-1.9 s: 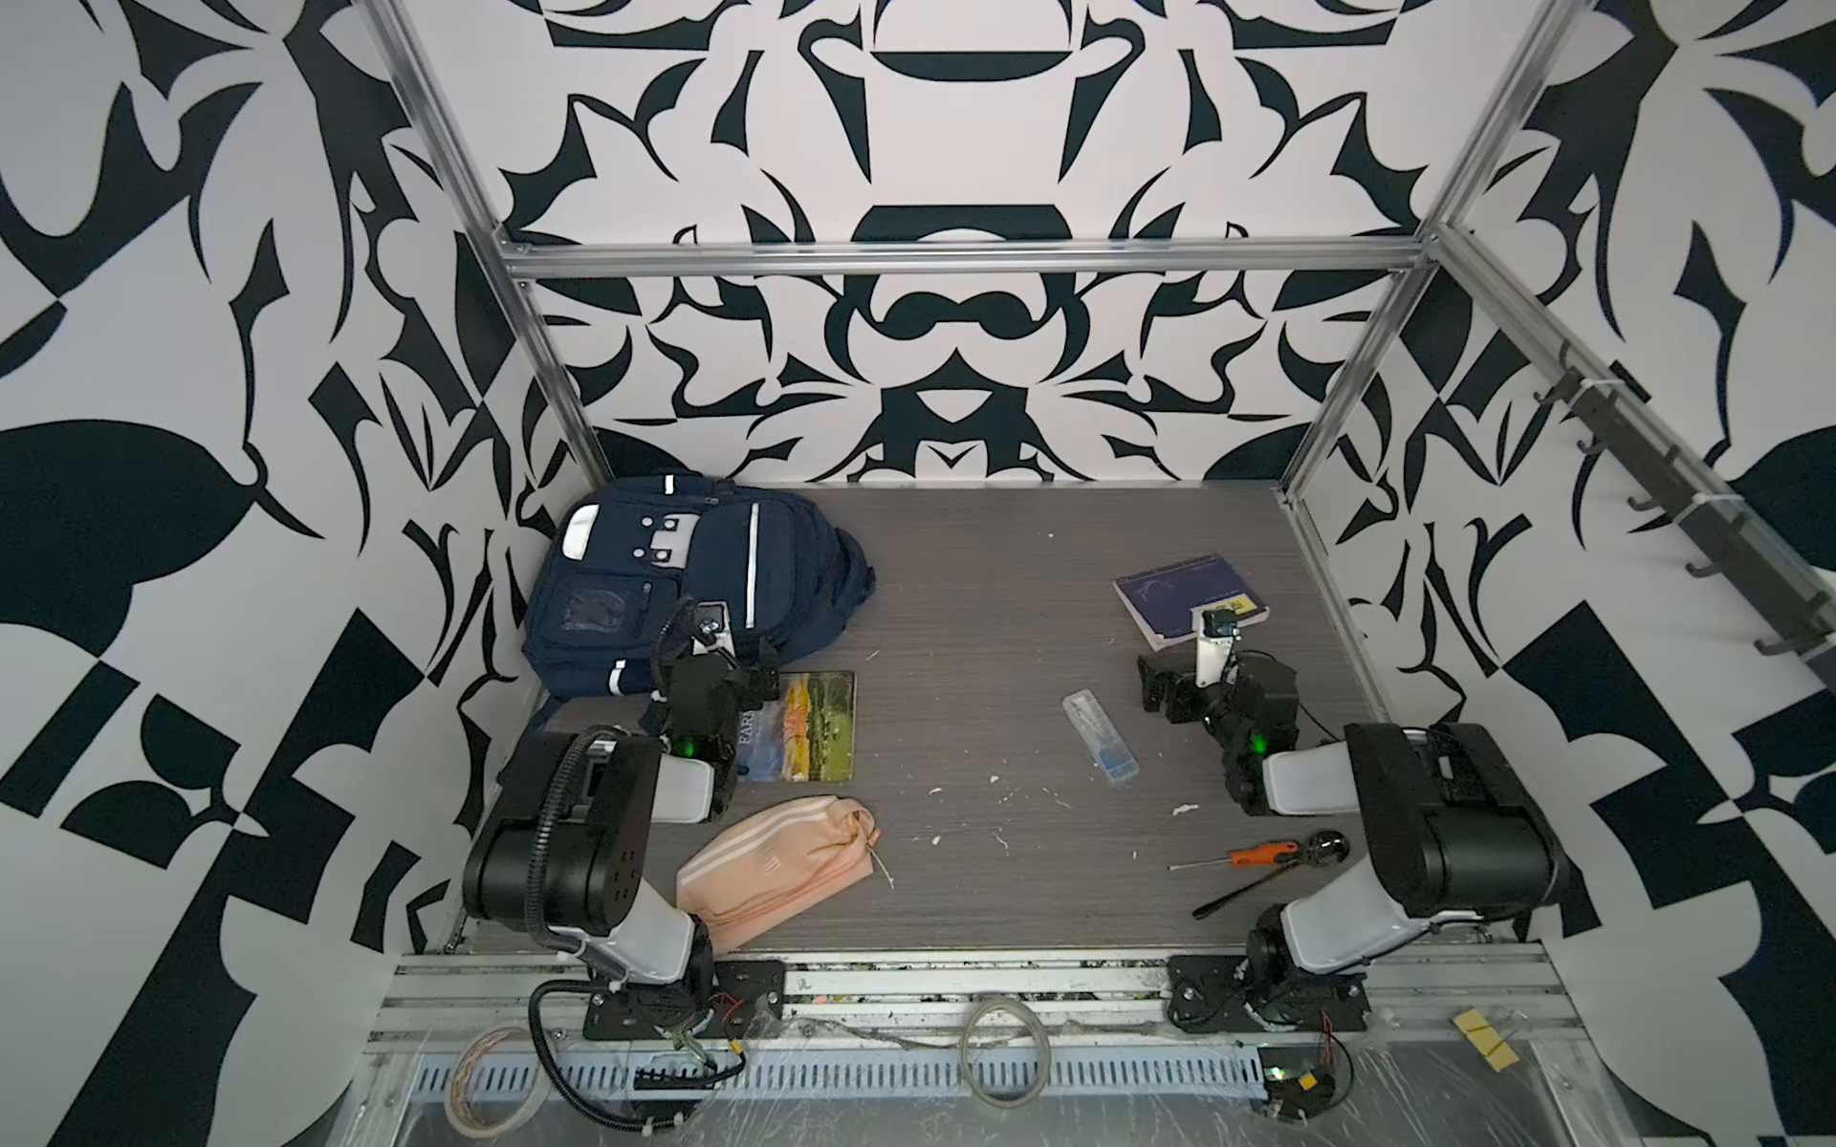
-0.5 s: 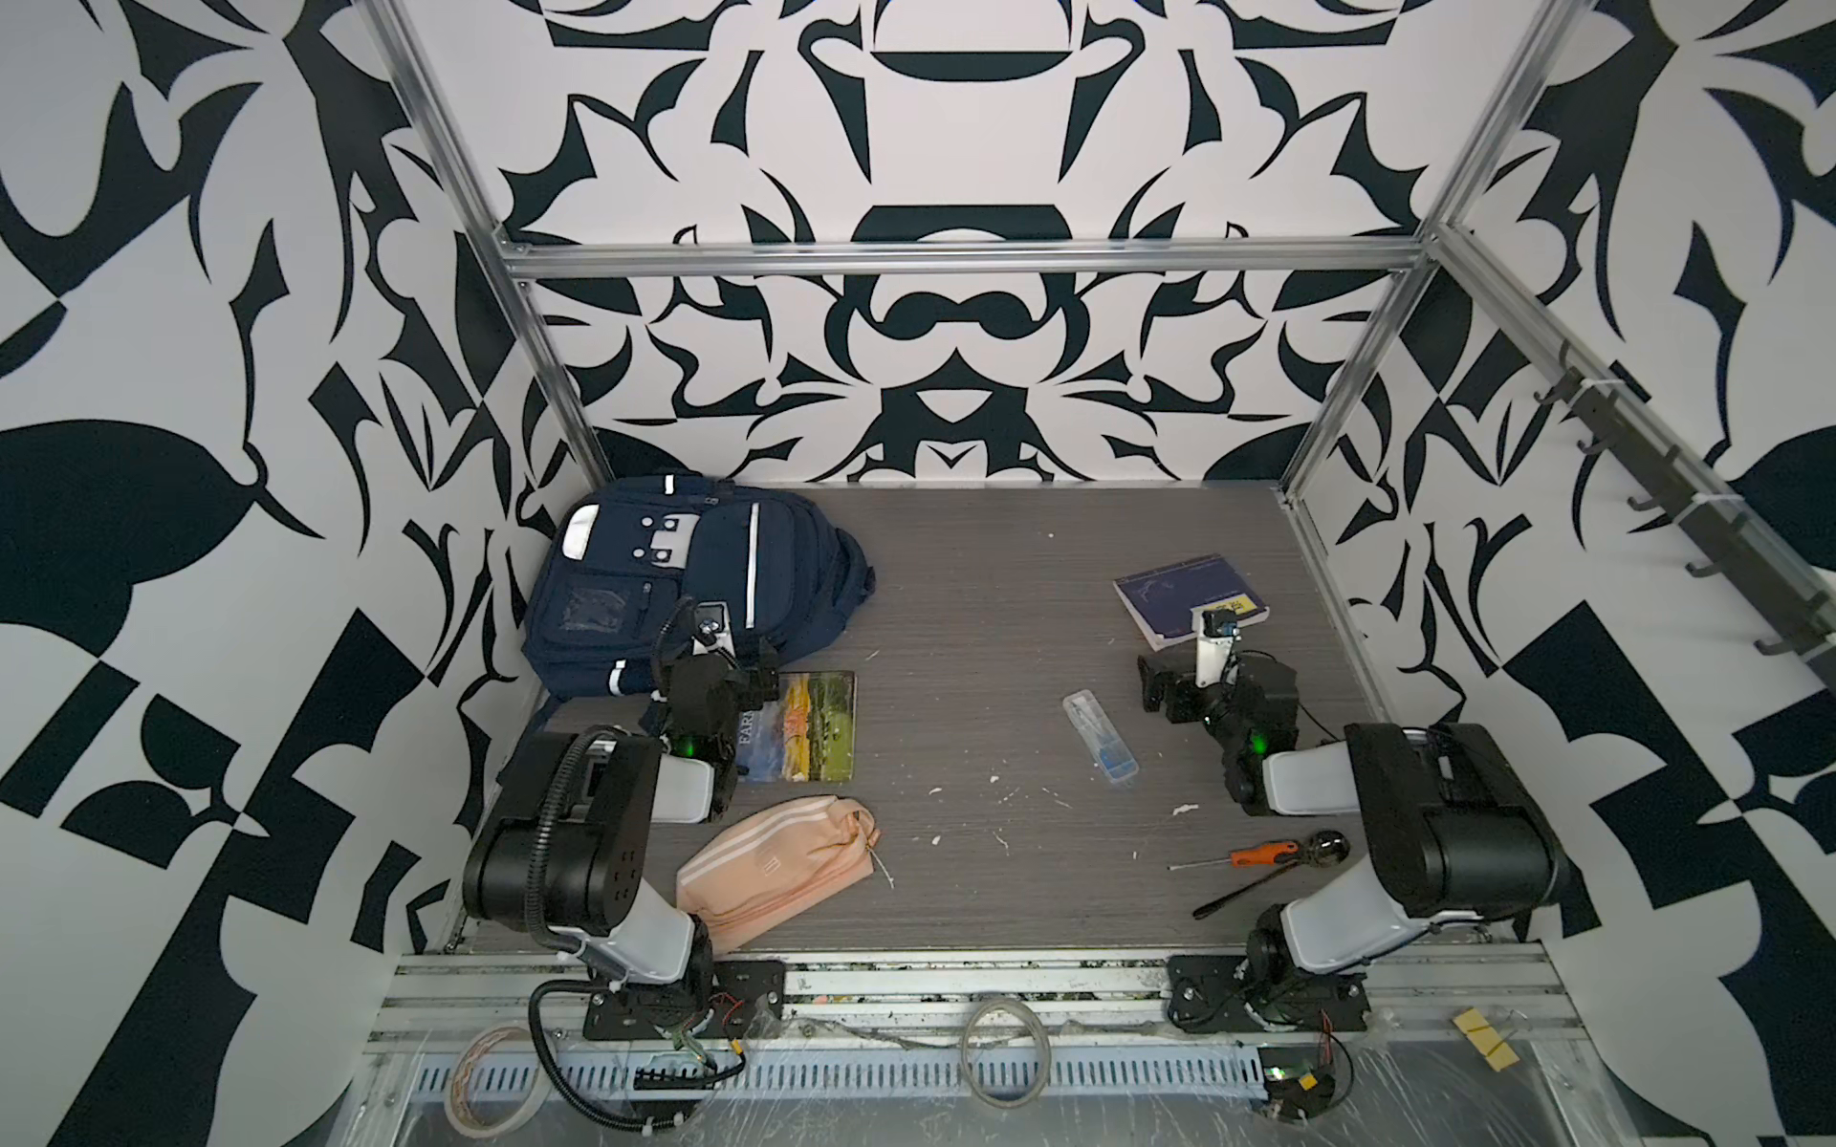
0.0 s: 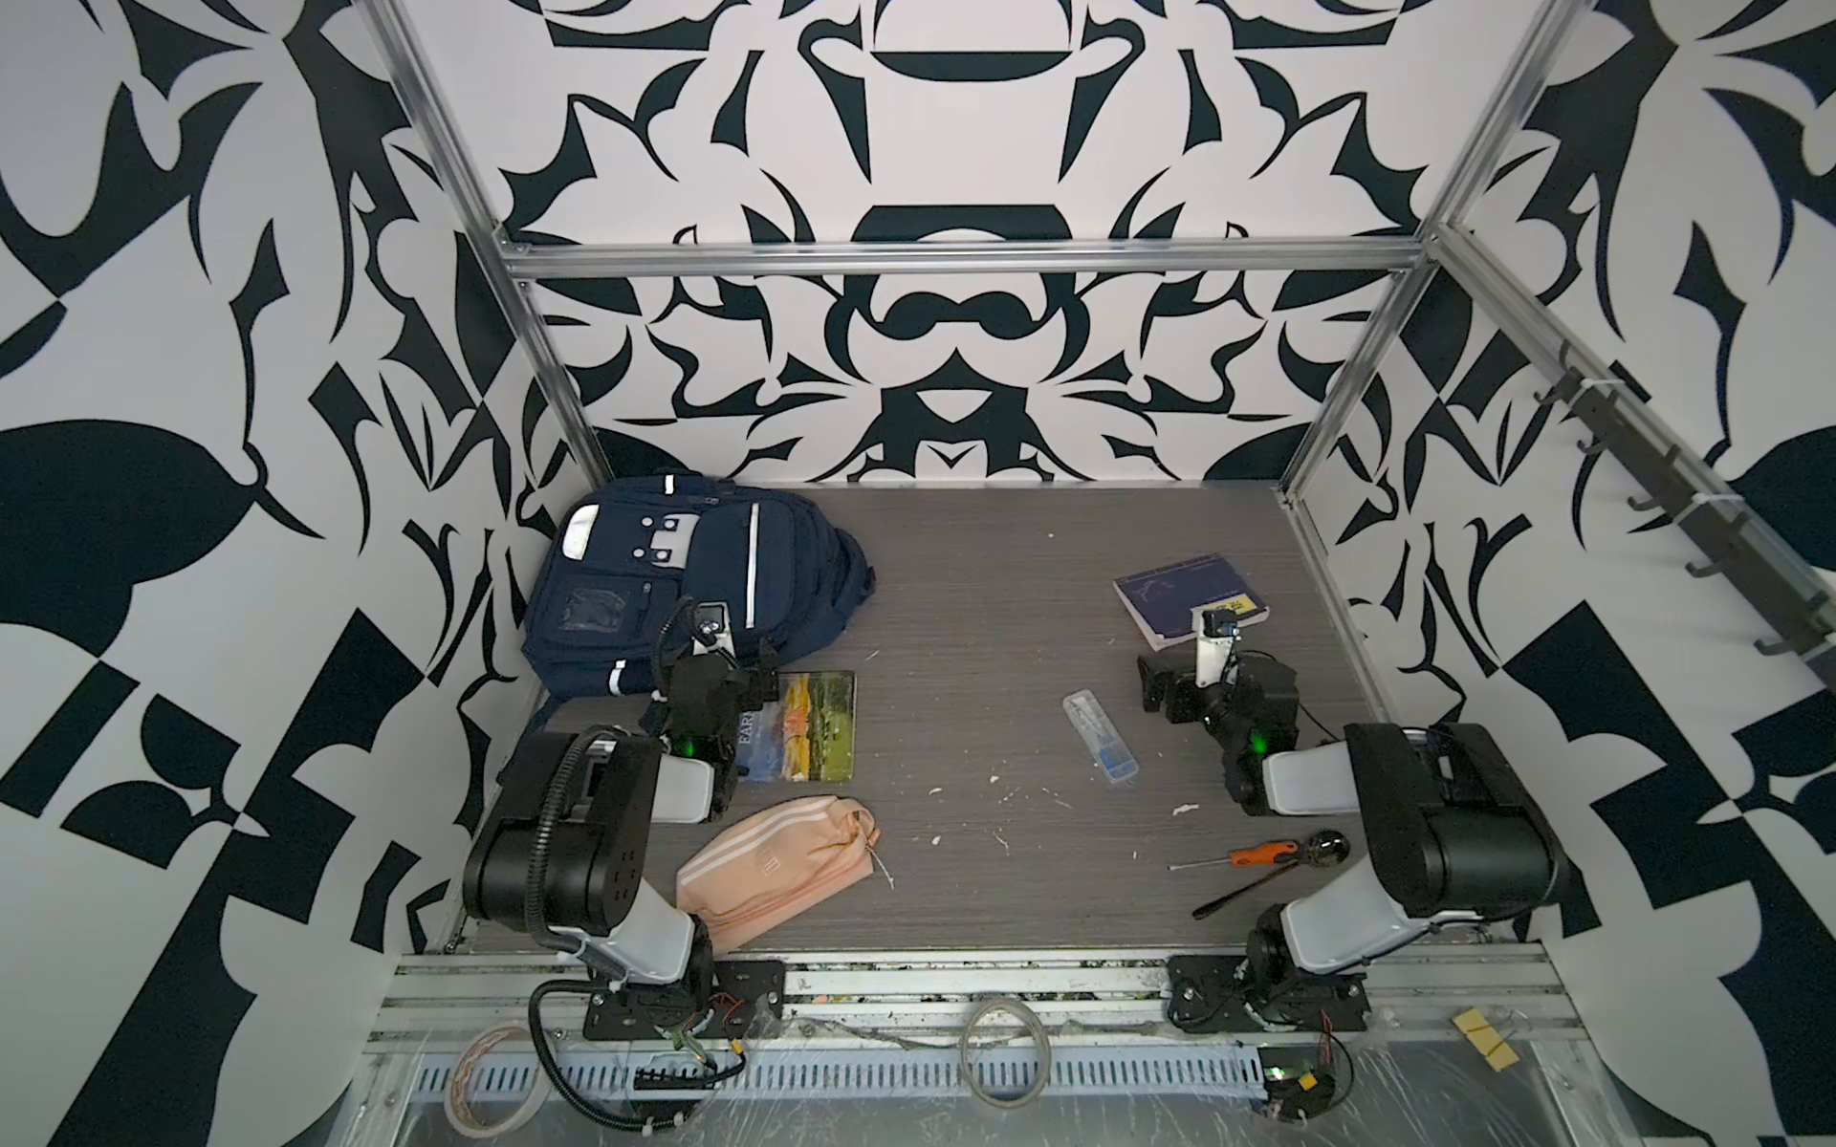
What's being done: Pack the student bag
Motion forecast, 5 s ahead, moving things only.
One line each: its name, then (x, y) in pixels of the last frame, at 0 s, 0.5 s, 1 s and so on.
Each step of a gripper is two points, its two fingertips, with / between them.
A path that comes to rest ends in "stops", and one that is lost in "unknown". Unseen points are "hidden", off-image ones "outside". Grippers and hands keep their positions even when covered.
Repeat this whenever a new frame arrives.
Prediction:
navy blue backpack: (691, 582) (691, 582) (691, 582) (691, 582) (691, 582) (710, 578) (889, 576) (927, 605) (910, 623) stops
Animal Farm book: (772, 725) (772, 725) (772, 725) (772, 725) (772, 725) (772, 725) (836, 742) (856, 751) (854, 771) stops
left gripper: (674, 639)/(763, 639) (705, 580)/(769, 586) (733, 559)/(784, 566) (760, 563)/(805, 567) (787, 567)/(825, 568) (785, 563)/(815, 563) (909, 564)/(924, 557) (929, 618)/(943, 610) (943, 649)/(959, 638) (973, 657)/(990, 647) (973, 654)/(989, 645)
right gripper: (1142, 705)/(1139, 662) (1172, 664)/(1178, 623) (1160, 644)/(1164, 606) (1118, 637)/(1115, 603) (1076, 629)/(1066, 600) (1047, 591)/(1042, 565) (1023, 520)/(1029, 487) (1034, 547)/(1038, 516) (1055, 578)/(1067, 551) (1084, 579)/(1102, 553) (1101, 581)/(1113, 555)

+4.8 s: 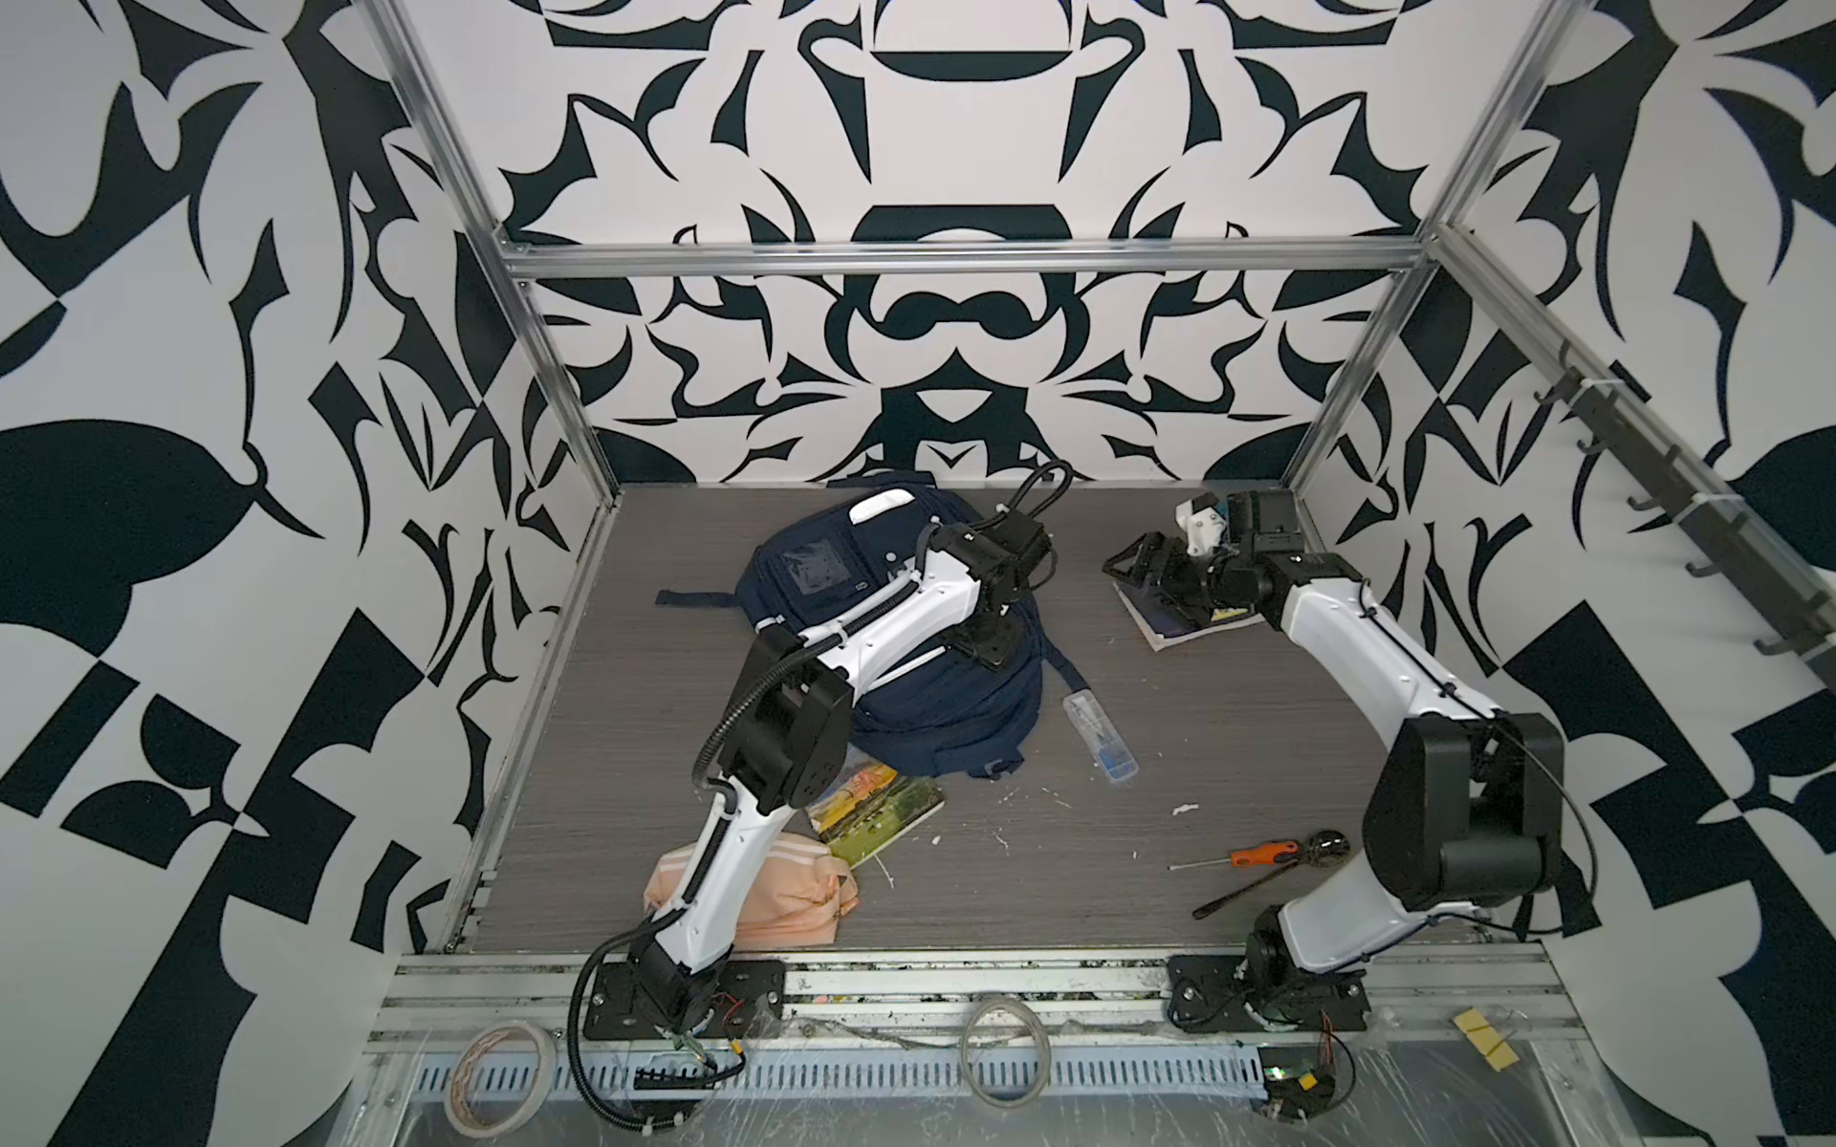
navy blue backpack: (901, 625) (904, 639) (907, 654) (888, 674) (869, 693) (859, 707) stops
left gripper: (990, 662)/(1007, 654) (948, 641)/(962, 632) (907, 619)/(918, 611) (896, 629)/(906, 621) (884, 639)/(894, 631) (878, 646)/(886, 638) stops
right gripper: (1105, 573)/(1122, 548) (1096, 592)/(1100, 565) (1087, 611)/(1079, 582) (1057, 622)/(1053, 596) (1028, 633)/(1028, 611) (1008, 639)/(1011, 620) (1004, 637)/(1007, 621) (1001, 638)/(1004, 623) (1001, 640)/(1004, 626) (1003, 648)/(1006, 635) (1025, 670)/(1028, 658)

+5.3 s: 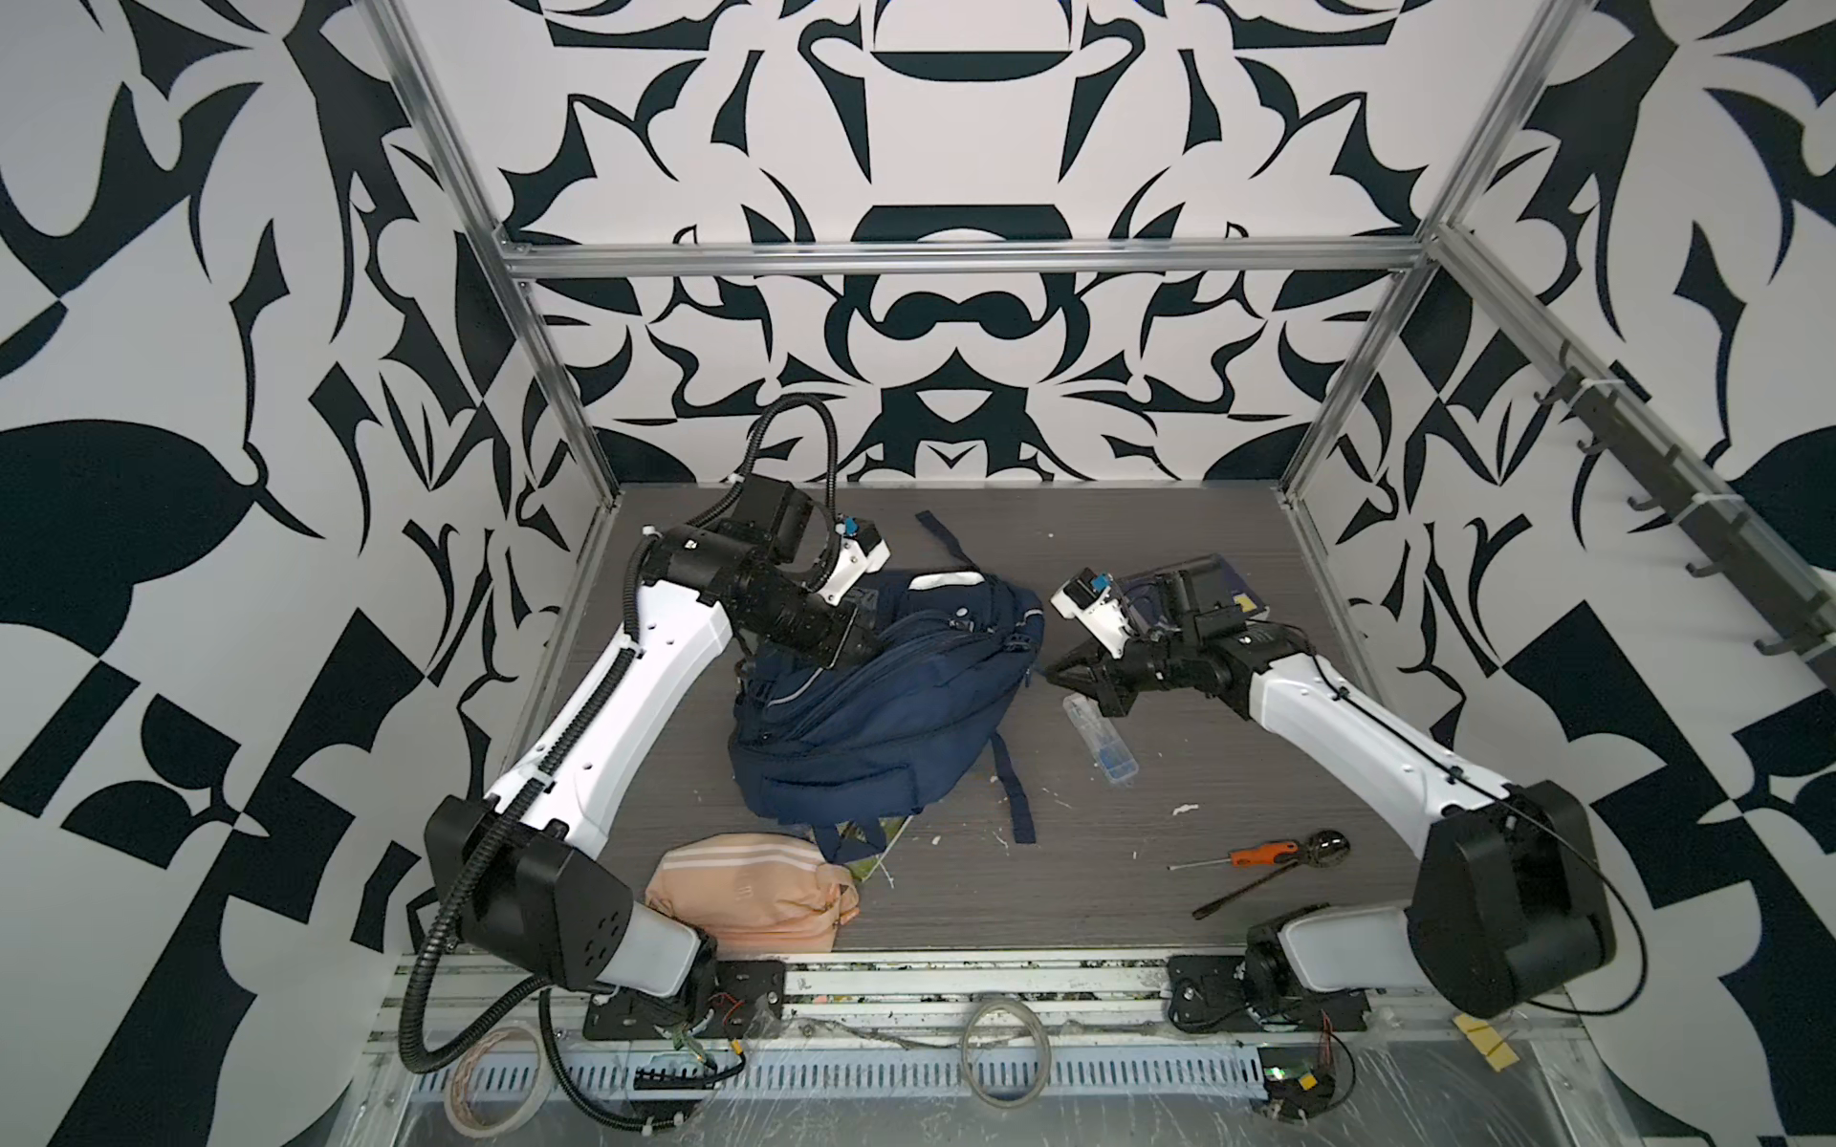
navy blue backpack: (875, 700) (874, 710) (885, 722) (902, 730) (909, 722) (908, 717) (900, 718) (907, 722) (915, 727) (920, 721) (932, 728)
Animal Farm book: (829, 797) (830, 802) (837, 810) (851, 822) (860, 826) stops
left gripper: (861, 657)/(869, 648) (868, 650)/(876, 641) (890, 645)/(897, 637) (914, 641)/(919, 632) (911, 630)/(917, 621) (894, 623)/(900, 615) (890, 638)/(897, 629) (938, 673)/(948, 663) (985, 708)/(998, 697) (991, 717)/(1005, 705) (984, 703)/(995, 691)

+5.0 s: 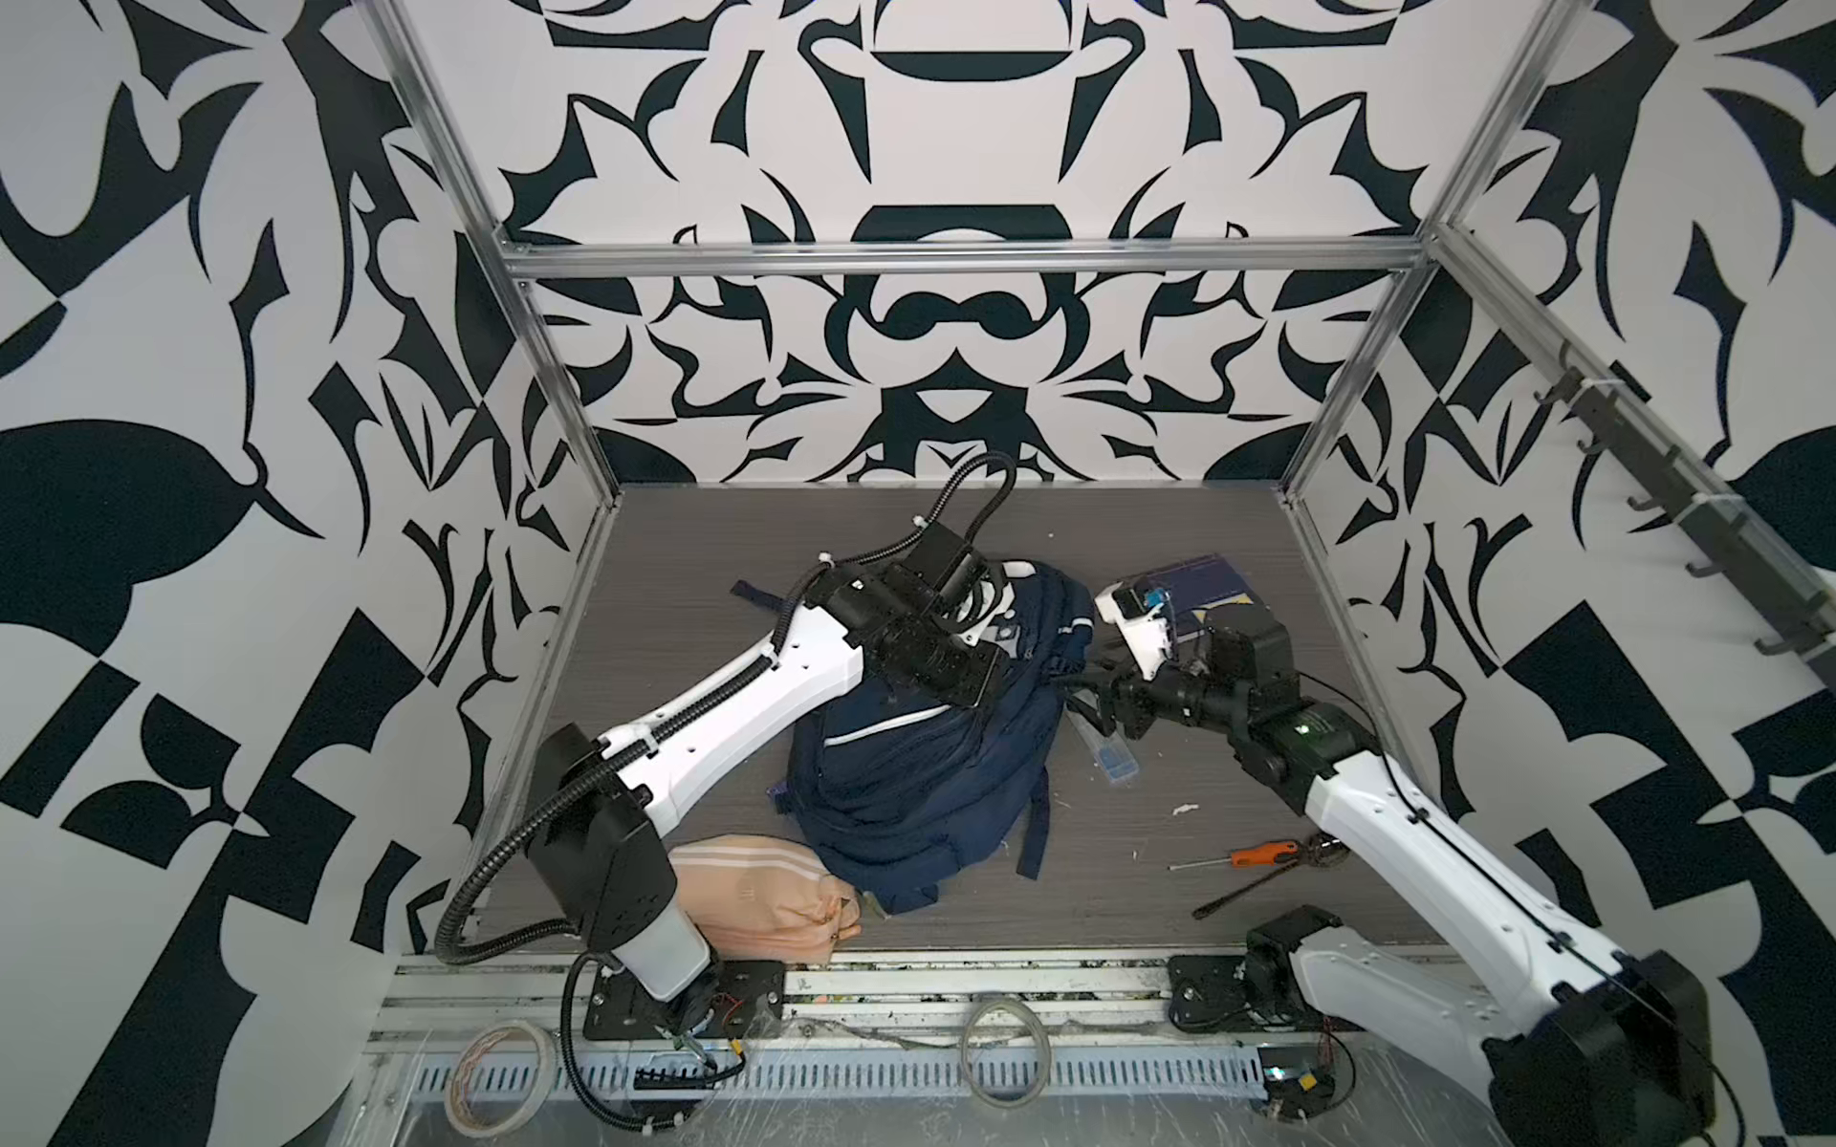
navy blue backpack: (932, 728) (941, 708) (953, 703) (953, 700) (953, 700) (953, 700) (953, 700) (953, 700) (947, 694) (921, 667) (907, 648)
left gripper: (984, 703)/(995, 691) (964, 657)/(973, 648) (975, 654)/(984, 645) (979, 648)/(984, 639) (981, 648)/(987, 639) (984, 648)/(990, 639) (983, 648)/(989, 639) (980, 648)/(986, 639) (972, 642)/(978, 633) (949, 606)/(957, 597) (961, 553)/(967, 542)
right gripper: (1064, 703)/(1067, 677) (1082, 717)/(1099, 691) (1090, 688)/(1099, 671) (1083, 679)/(1089, 668) (1078, 677)/(1084, 668) (1073, 676)/(1079, 668) (1074, 675)/(1079, 667) (1075, 681)/(1081, 672) (1067, 685)/(1073, 676) (1038, 696)/(1047, 687) (1010, 705)/(1018, 697)

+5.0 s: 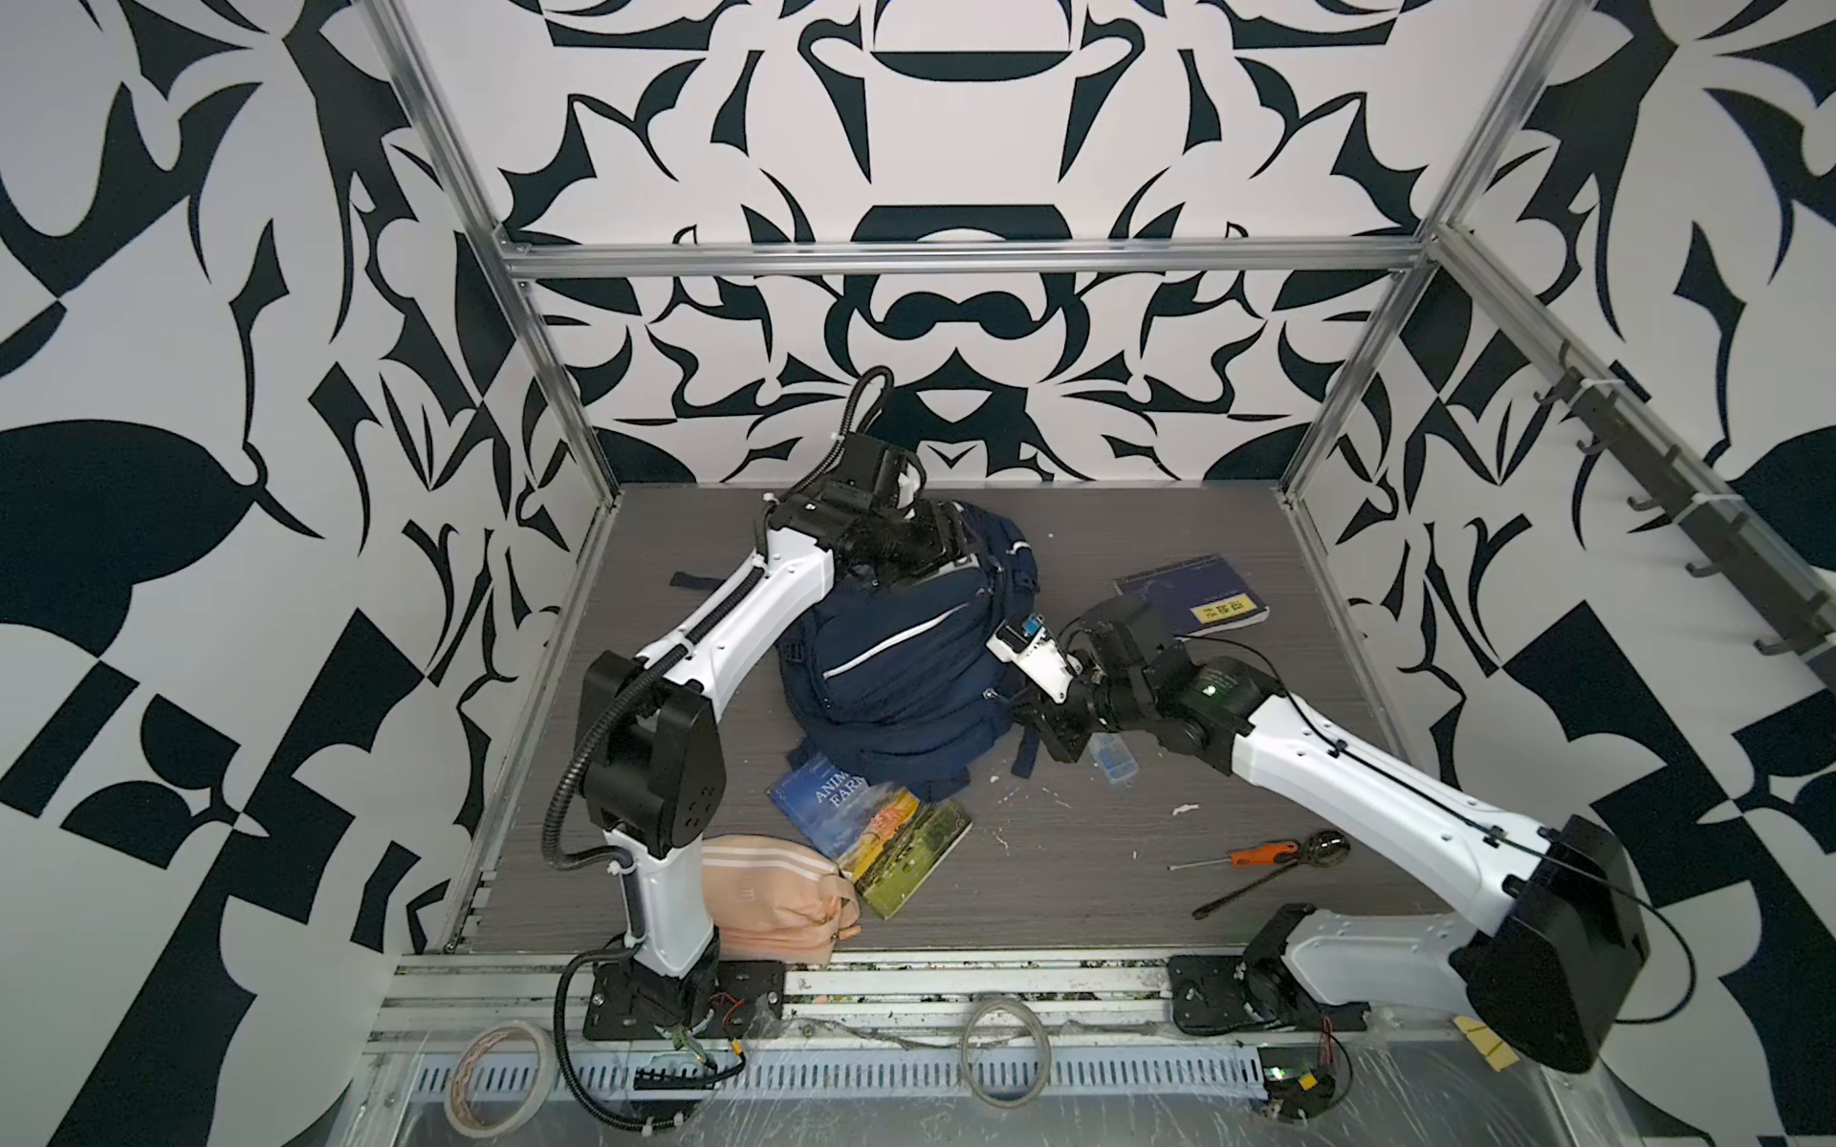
navy blue backpack: (907, 648) (923, 640) (921, 639) (924, 631) (928, 603) (925, 585) (929, 573) (939, 568) (941, 568) (922, 575) (899, 589)
left gripper: (961, 553)/(967, 542) (937, 637)/(948, 625) (962, 672)/(976, 660) (964, 652)/(975, 641) (955, 592)/(963, 580) (948, 554)/(956, 543) (947, 519)/(954, 507) (945, 500)/(950, 488) (929, 493)/(935, 482) (929, 503)/(938, 491) (946, 539)/(954, 525)
right gripper: (1010, 705)/(1018, 697) (1045, 687)/(1051, 678) (1050, 683)/(1055, 674) (1066, 674)/(1072, 666) (1025, 686)/(1033, 677) (988, 690)/(997, 682) (943, 684)/(952, 675) (902, 684)/(911, 675) (889, 705)/(909, 685) (987, 703)/(976, 673) (1036, 689)/(1020, 657)

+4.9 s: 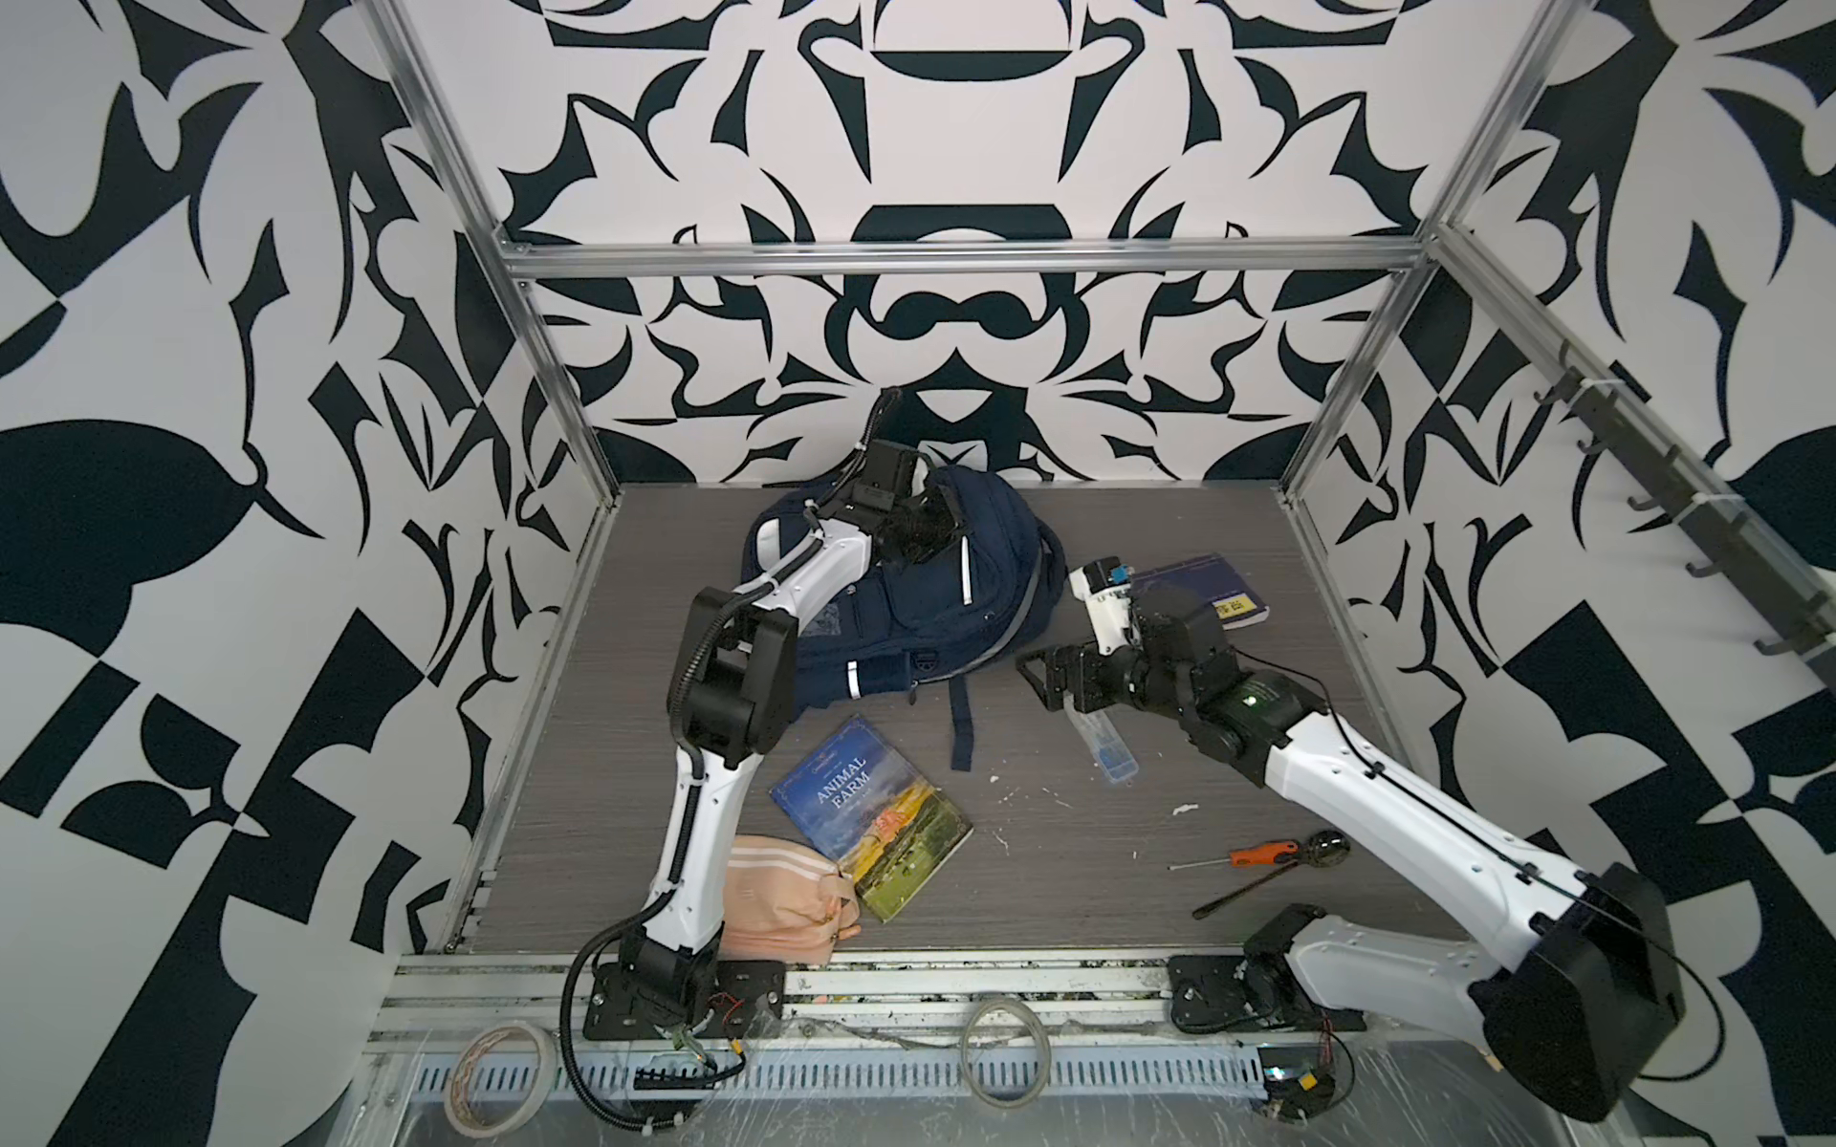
Animal Farm book: (872, 817) (872, 817) (872, 817) (872, 817) (878, 817) (899, 806) (913, 752) (946, 745) (974, 752) (984, 771) (995, 743)
left gripper: (944, 542)/(953, 530) (953, 528)/(958, 502) (838, 748)/(869, 714) (811, 788)/(844, 750) (798, 804)/(833, 762) (842, 763)/(874, 736) (870, 701)/(893, 683) (937, 685)/(952, 671) (989, 685)/(1000, 673) (995, 704)/(1007, 690) (995, 700)/(1010, 682)
right gripper: (1033, 694)/(1015, 662) (1050, 671)/(1036, 637) (984, 677)/(993, 645) (934, 723)/(942, 683) (902, 761)/(914, 717) (924, 756)/(936, 716) (941, 734)/(959, 700) (980, 694)/(995, 667) (1006, 691)/(1015, 668) (1006, 702)/(1016, 679) (1018, 697)/(1030, 677)

